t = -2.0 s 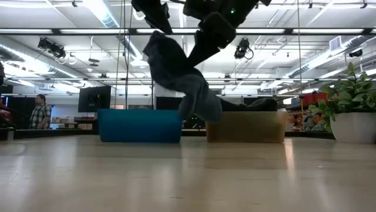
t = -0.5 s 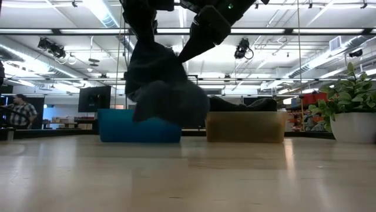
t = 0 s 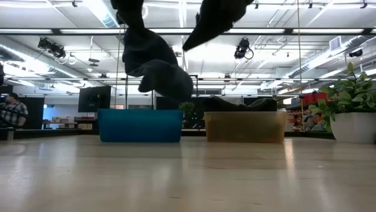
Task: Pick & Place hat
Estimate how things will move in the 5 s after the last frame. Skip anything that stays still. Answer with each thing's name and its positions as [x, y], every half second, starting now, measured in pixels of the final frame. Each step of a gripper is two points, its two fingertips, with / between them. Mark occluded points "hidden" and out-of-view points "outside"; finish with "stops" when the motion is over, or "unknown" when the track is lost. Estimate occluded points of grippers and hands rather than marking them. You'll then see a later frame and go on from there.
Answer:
blue denim hat: [156, 65] [141, 67] [146, 78] [150, 86] [156, 101] [157, 105] stops
blue plastic bin: [140, 125] [140, 125] [140, 125] [140, 125] [153, 125] stops
robot's left gripper: [144, 37]/[144, 37] [134, 44]/[134, 44] [140, 56]/[140, 56] [142, 63]/[143, 63] [137, 80]/[141, 81] [135, 78]/[139, 79] [122, 29]/[122, 27] outside outside outside outside
robot's right gripper: [184, 49]/[184, 50] [202, 25]/[201, 27] [212, 35]/[210, 36] [228, 51]/[225, 51] [228, 55]/[225, 56] [225, 54]/[223, 55] [221, 51]/[219, 52] [213, 45]/[213, 47] [213, 45]/[213, 47] [213, 44]/[213, 47] [211, 42]/[211, 45]

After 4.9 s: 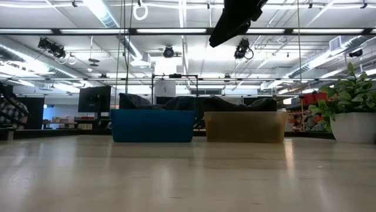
dark green hat: hidden hidden [18, 52] [82, 70] [123, 69] [154, 64] [174, 60] [175, 61] [177, 61] [185, 62] [202, 69]
robot's left gripper: outside outside outside [68, 60]/[68, 60] [139, 58]/[139, 58] [155, 53]/[155, 53] [153, 54]/[153, 54] [159, 50]/[159, 50] stops
robot's right gripper: [211, 42]/[211, 45] [209, 40]/[210, 44] [202, 33]/[203, 37] [185, 14]/[186, 18] [176, 29]/[178, 32] [178, 37]/[183, 38] [179, 33]/[180, 30] [184, 46]/[185, 42] [188, 49]/[188, 48] [189, 49]/[189, 49] [212, 58]/[212, 58]

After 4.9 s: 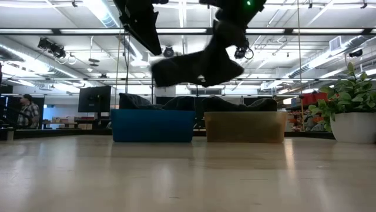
dark green hat: [199, 67] [216, 74] [233, 81] [236, 86] [240, 90] stops
robot's left gripper: [158, 53]/[159, 52] [144, 58]/[145, 59] [142, 58]/[143, 60] [140, 59]/[141, 61] [140, 59]/[141, 61] [140, 59]/[141, 61] [134, 41]/[136, 42] [90, 19]/[93, 17] [107, 25]/[107, 21] [95, 22]/[95, 16] [98, 24]/[96, 20]
robot's right gripper: [203, 56]/[203, 56] [236, 65]/[236, 65] [236, 74]/[236, 74] [241, 82]/[241, 82] [245, 88]/[245, 88] [245, 88]/[244, 87] [253, 67]/[249, 65] [276, 10]/[272, 14] [278, 9]/[275, 14] [299, 6]/[294, 13] [295, 24]/[290, 29]

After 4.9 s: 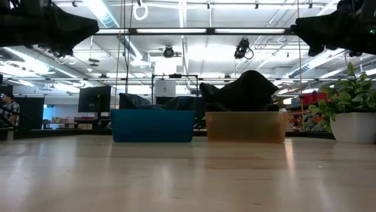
robot's left gripper: [98, 28]/[97, 23] [100, 41]/[98, 37] [100, 60]/[97, 58] [100, 59]/[97, 57] stops
robot's right gripper: [296, 21]/[291, 26] [293, 45]/[288, 49] [293, 55]/[288, 60] stops

